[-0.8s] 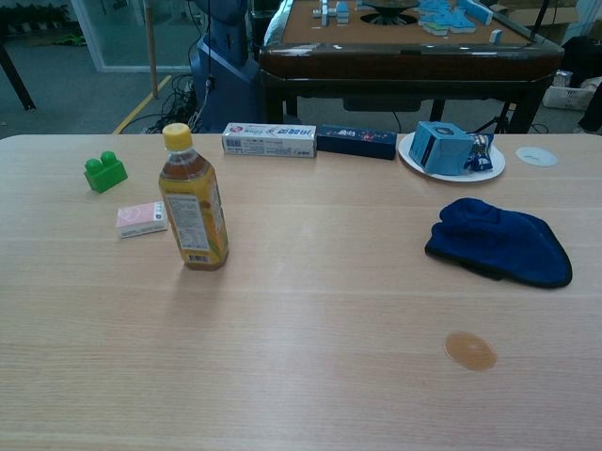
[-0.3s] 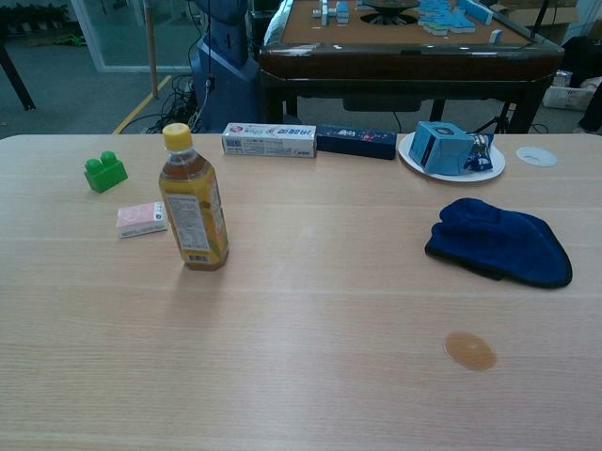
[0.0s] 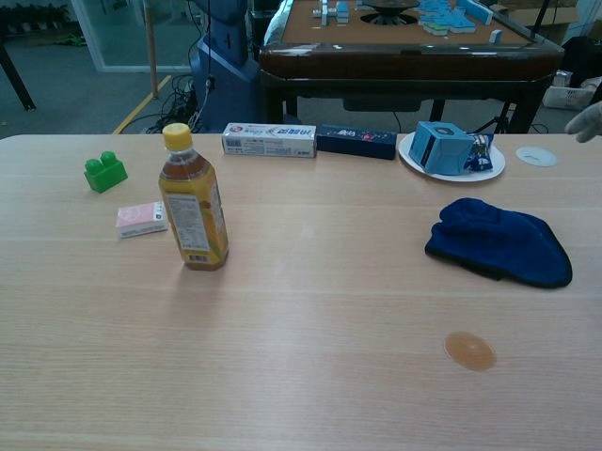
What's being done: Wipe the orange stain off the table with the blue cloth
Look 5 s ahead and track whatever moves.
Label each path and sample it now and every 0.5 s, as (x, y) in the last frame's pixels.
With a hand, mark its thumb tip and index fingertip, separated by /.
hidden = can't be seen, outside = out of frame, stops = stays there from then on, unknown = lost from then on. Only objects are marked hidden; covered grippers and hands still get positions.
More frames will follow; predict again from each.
blue cloth: (500, 243) (500, 243) (500, 245) (473, 256) (444, 309) (453, 358) (468, 330) (469, 334) (485, 384) (510, 359) (518, 317)
five-fingered robot hand: (600, 202)/(578, 140) (542, 235)/(505, 175) (509, 239)/(493, 200) (469, 247)/(461, 216) (442, 300)/(428, 267) (459, 352)/(437, 313) (471, 321)/(453, 287) (471, 328)/(452, 294) (500, 383)/(470, 342) (519, 351)/(492, 316) (520, 311)/(501, 280)

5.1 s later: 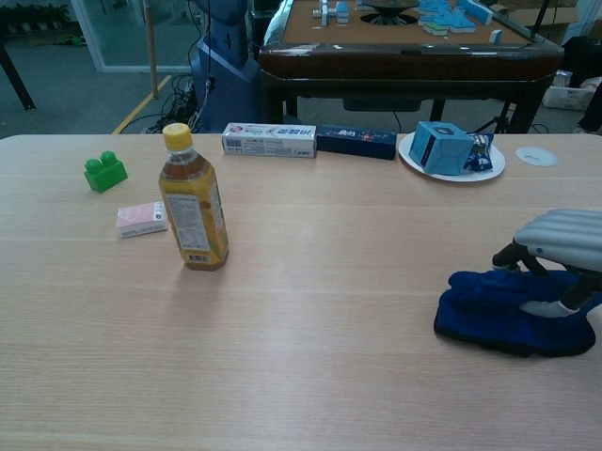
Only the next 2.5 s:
blue cloth: (517, 311) (467, 393) (420, 241) (405, 241) (398, 254) (398, 254)
five-fingered robot hand: (520, 307)/(501, 276) (471, 391)/(439, 354) (417, 230)/(405, 196) (425, 212)/(388, 157) (475, 193)/(426, 106) outside

